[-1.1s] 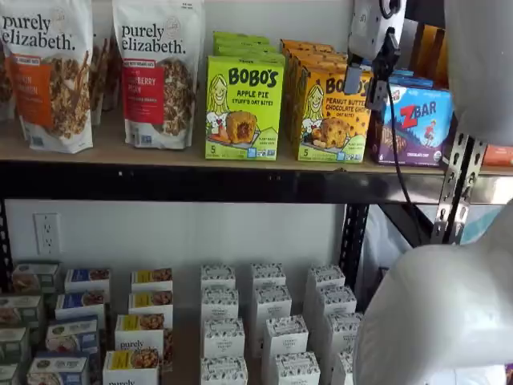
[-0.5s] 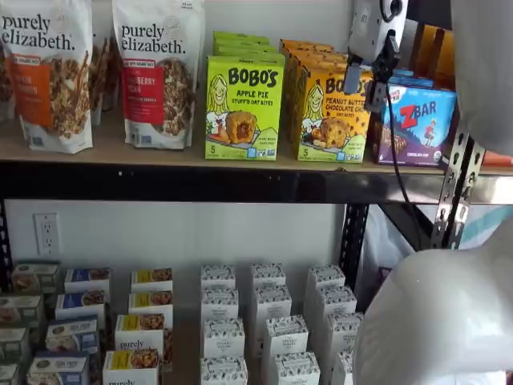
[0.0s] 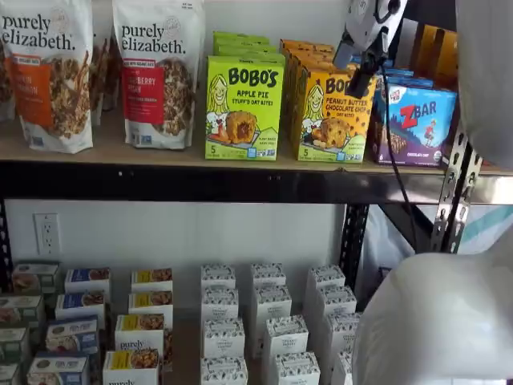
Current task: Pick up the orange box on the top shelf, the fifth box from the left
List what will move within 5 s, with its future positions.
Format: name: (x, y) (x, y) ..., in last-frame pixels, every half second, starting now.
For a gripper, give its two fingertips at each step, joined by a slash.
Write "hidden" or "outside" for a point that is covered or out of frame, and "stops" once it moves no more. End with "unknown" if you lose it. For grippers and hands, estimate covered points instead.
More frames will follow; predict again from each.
robot gripper: (339, 67)/(354, 95) (341, 57)/(354, 90) (342, 63)/(356, 95) (343, 70)/(358, 99) (348, 77)/(365, 103) (348, 81)/(365, 104) (344, 83)/(360, 103) (342, 85)/(358, 103) stops

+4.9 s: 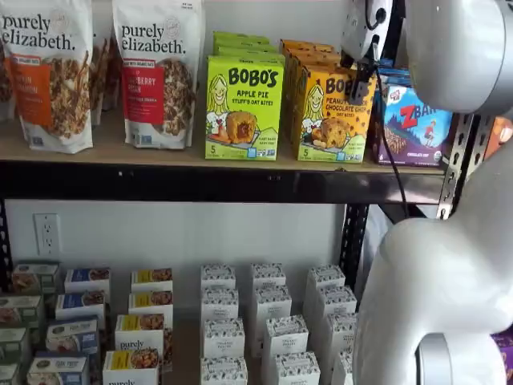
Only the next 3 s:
robot gripper: (341, 86)/(356, 103) (341, 87)/(356, 104) (342, 89)/(355, 106) (346, 96)/(352, 105) (346, 94)/(350, 101) (352, 90)/(356, 98) (356, 91)/(360, 99)

